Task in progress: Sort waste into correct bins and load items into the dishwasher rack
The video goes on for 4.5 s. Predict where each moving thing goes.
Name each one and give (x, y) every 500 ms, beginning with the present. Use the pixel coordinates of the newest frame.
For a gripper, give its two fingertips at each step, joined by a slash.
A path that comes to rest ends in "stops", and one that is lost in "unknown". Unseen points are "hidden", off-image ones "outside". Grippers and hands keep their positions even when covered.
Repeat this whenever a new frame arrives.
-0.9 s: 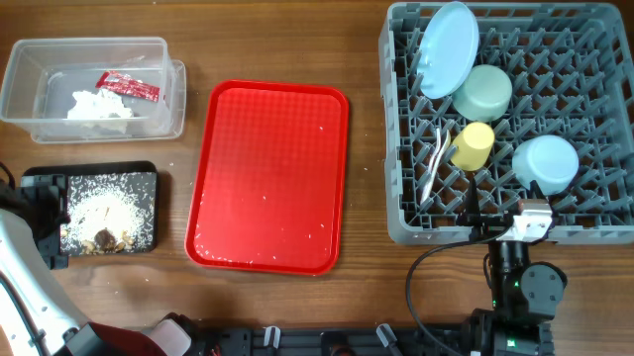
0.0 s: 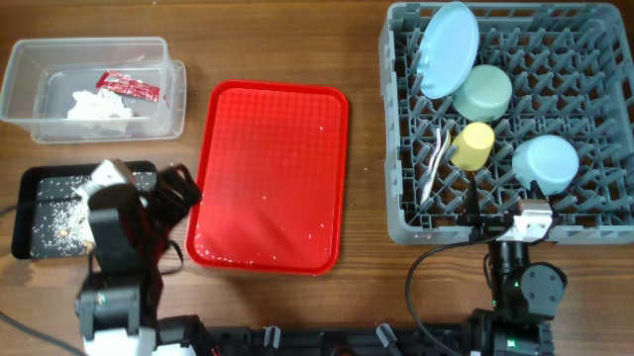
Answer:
robot's left gripper: (146, 201)/(182, 168) (163, 208)/(202, 187) (172, 190)/(214, 185) (173, 190)/(215, 185) (166, 188)/(216, 187) stops

